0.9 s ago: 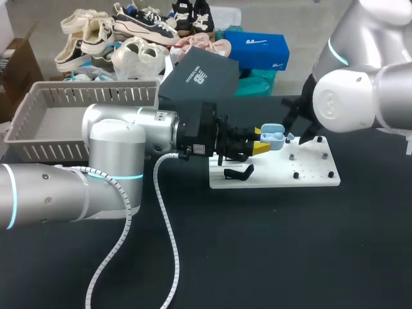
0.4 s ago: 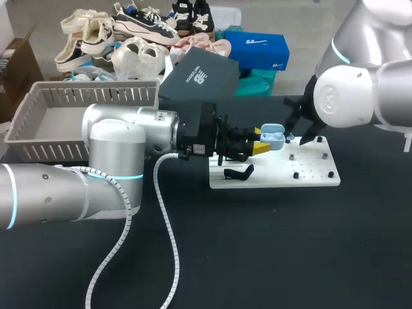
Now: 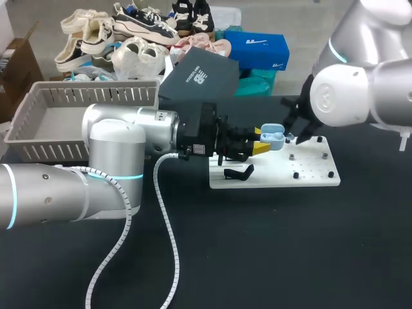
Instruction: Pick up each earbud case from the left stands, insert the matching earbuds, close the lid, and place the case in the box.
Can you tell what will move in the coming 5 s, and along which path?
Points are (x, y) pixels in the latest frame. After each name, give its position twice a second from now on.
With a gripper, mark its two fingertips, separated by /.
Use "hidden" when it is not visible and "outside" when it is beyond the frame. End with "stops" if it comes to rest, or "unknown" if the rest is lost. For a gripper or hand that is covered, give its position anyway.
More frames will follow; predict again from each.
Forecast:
light blue earbud: (290, 137) (290, 137) (290, 137) (296, 127) (311, 115) (309, 110) (290, 115) (276, 124) (269, 129) stops
robot's right gripper: (286, 137)/(297, 142) (287, 137)/(296, 141) (289, 139)/(294, 141) (293, 128)/(298, 131) (316, 111)/(322, 113) (315, 112)/(321, 113) (283, 118)/(290, 118) (277, 127)/(284, 127) (266, 132)/(273, 132) stops

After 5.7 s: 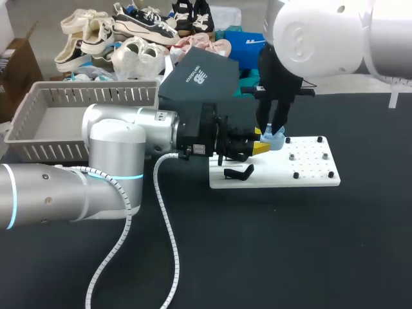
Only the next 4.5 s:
light blue earbud case: (272, 137) (272, 137) (272, 137) (272, 137) (272, 139) (271, 138) (259, 127) (231, 126) (191, 125) (147, 116)
robot's left gripper: (270, 139)/(269, 147) (270, 139)/(270, 147) (270, 139)/(270, 147) (270, 139)/(270, 147) (270, 139)/(270, 147) (270, 139)/(270, 147) (258, 122)/(259, 130) (229, 127)/(231, 134) (188, 128)/(193, 133) (140, 116)/(147, 120)
robot's right gripper: (266, 132)/(272, 133) (262, 135)/(276, 135) (261, 116)/(293, 120) (273, 116)/(313, 123) (277, 124)/(318, 130) (279, 119)/(321, 126) (292, 115)/(333, 121) (311, 115)/(350, 123) stops

